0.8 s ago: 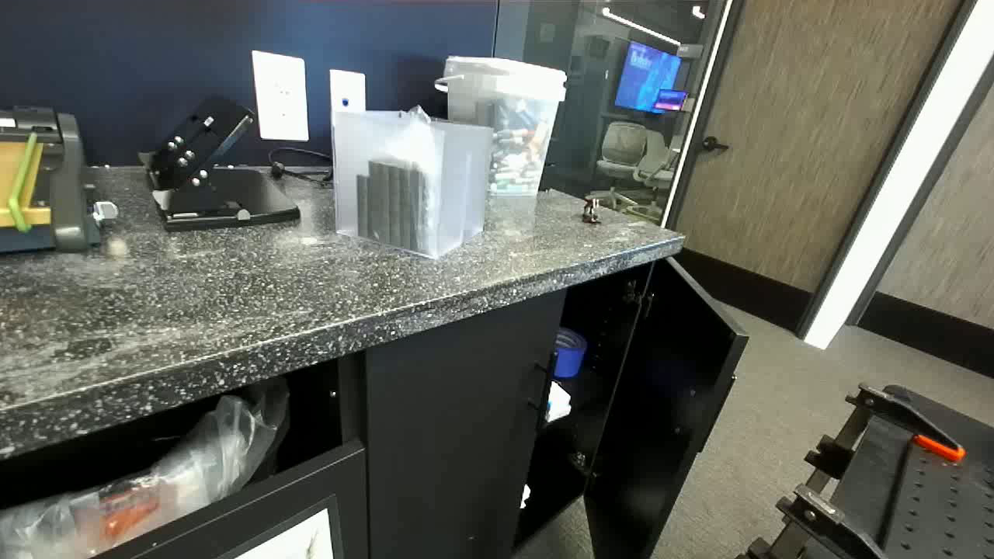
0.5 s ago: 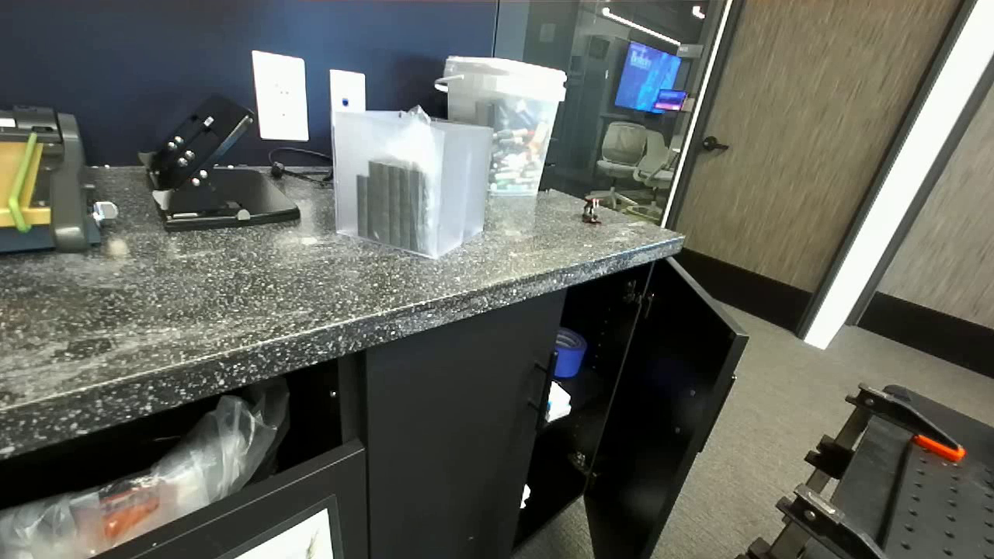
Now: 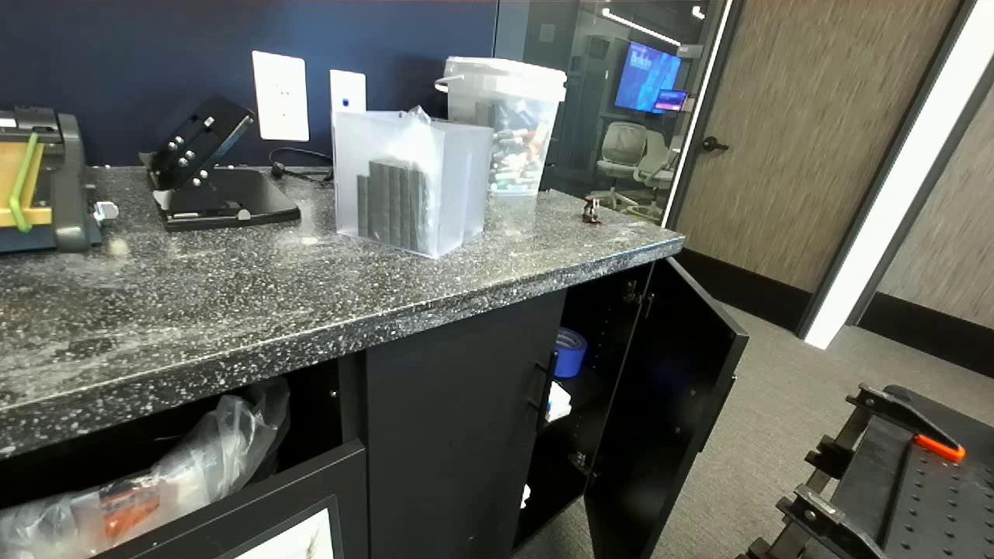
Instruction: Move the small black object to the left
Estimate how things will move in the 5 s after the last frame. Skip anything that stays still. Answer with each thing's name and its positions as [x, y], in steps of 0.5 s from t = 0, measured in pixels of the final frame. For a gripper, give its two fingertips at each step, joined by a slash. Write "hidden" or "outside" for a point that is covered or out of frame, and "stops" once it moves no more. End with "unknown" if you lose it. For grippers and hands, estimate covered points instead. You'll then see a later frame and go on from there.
small black staple remover: [590, 211] [590, 211] [590, 211] [590, 211] [590, 211] [591, 210] [592, 206] [594, 203] [587, 182] [541, 141] [524, 168]
gripper: outside [841, 70]/[805, 32] [735, 106]/[689, 80] [673, 154]/[627, 136] [642, 200]/[597, 187] [626, 222]/[582, 211] [616, 225]/[588, 221] [607, 219]/[598, 218] [598, 192]/[589, 190] [554, 152]/[545, 150] [543, 182]/[533, 181]

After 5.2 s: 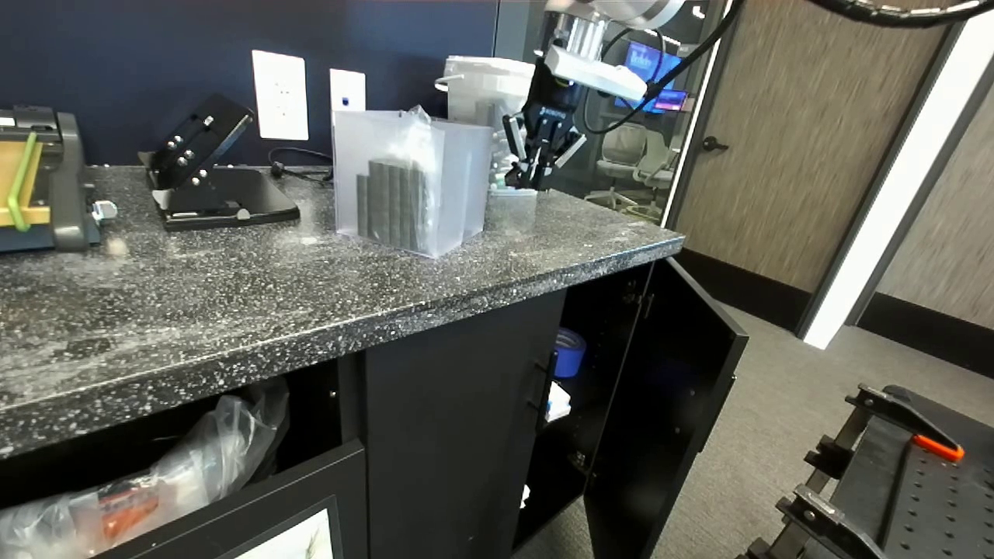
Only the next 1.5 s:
small black staple remover: [517, 179] [508, 210] [511, 224] [518, 229]
gripper: [535, 191]/[526, 190] [527, 225]/[518, 225] [530, 237]/[519, 237] [558, 237]/[525, 239]

